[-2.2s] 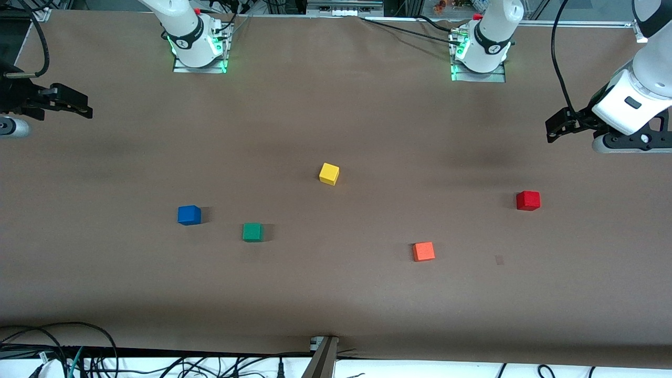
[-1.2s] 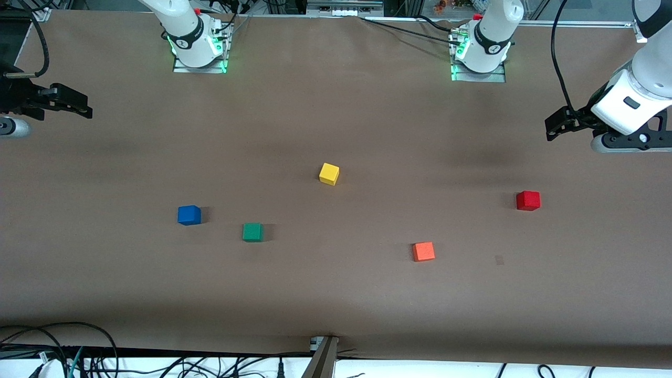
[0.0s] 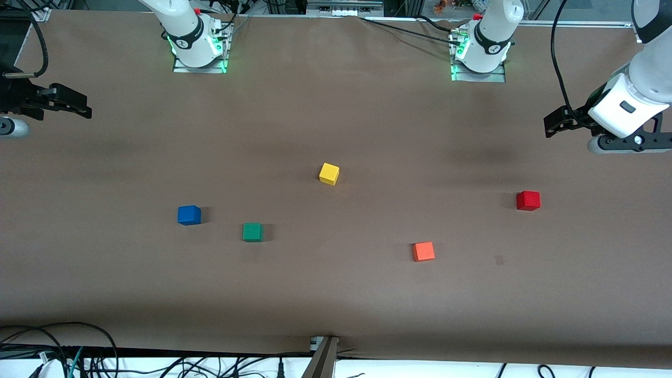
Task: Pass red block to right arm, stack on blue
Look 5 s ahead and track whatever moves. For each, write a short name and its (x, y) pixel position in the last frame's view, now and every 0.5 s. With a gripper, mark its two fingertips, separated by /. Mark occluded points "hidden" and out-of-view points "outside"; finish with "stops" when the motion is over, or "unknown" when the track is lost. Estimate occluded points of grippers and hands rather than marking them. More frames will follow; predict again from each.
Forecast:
red block: (528, 201) (528, 201) (528, 201) (528, 201) (527, 201) (527, 201) (522, 204) (502, 209) (471, 213) (428, 214) (390, 210)
robot's left gripper: (548, 133)/(590, 132) (544, 146)/(582, 144) (540, 182)/(575, 179) (517, 191)/(546, 191) (518, 196)/(546, 196) (515, 199)/(532, 199) (516, 201)/(532, 202) (492, 202)/(505, 210) (461, 204)/(468, 218) (412, 205)/(417, 223) (360, 199)/(365, 218)
robot's right gripper: (44, 116)/(88, 114) (44, 116)/(88, 114) (44, 116)/(88, 115) (45, 117)/(89, 115) (45, 117)/(89, 116) (63, 130)/(103, 128) (97, 146)/(132, 142) (164, 162)/(186, 158) (224, 180)/(229, 180) (286, 195)/(288, 198) (323, 197)/(327, 201)

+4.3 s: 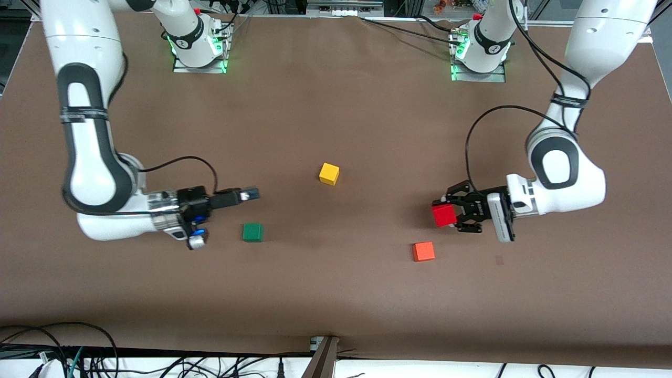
red block: (444, 215) (407, 212) (369, 209) (358, 208) (353, 208) (349, 208) (316, 222) (262, 220) (208, 217) (163, 215) (170, 213)
robot's left gripper: (433, 205)/(438, 222) (376, 202)/(381, 221) (353, 199)/(359, 219) (338, 196)/(344, 216) (337, 197)/(343, 217) (335, 197)/(343, 220) (341, 194)/(353, 229) (364, 202)/(377, 237) (397, 196)/(404, 230) (442, 177)/(447, 210) (487, 165)/(500, 197)
robot's right gripper: (258, 190)/(260, 192) (310, 197)/(313, 201) (331, 197)/(336, 201) (341, 196)/(347, 200) (350, 197)/(355, 200) (350, 199)/(354, 201) (315, 216)/(322, 217) (250, 230)/(264, 227) (180, 224)/(198, 221) (153, 212)/(171, 209) (170, 209)/(188, 208)

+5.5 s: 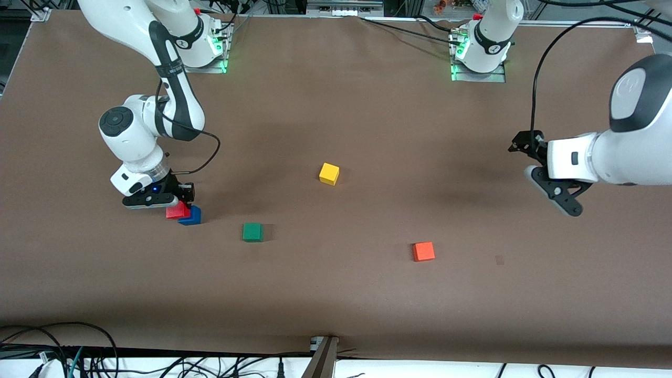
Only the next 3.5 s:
robot's left gripper: (512, 148)/(538, 174) (520, 136)/(560, 151) (555, 141)/(597, 148) stops
robot's right gripper: (170, 208)/(187, 207) (170, 210)/(188, 209) (173, 211)/(190, 211) (167, 207)/(195, 207) (140, 192)/(171, 190) (99, 169)/(137, 165) (68, 147)/(108, 141) (41, 108)/(88, 101)

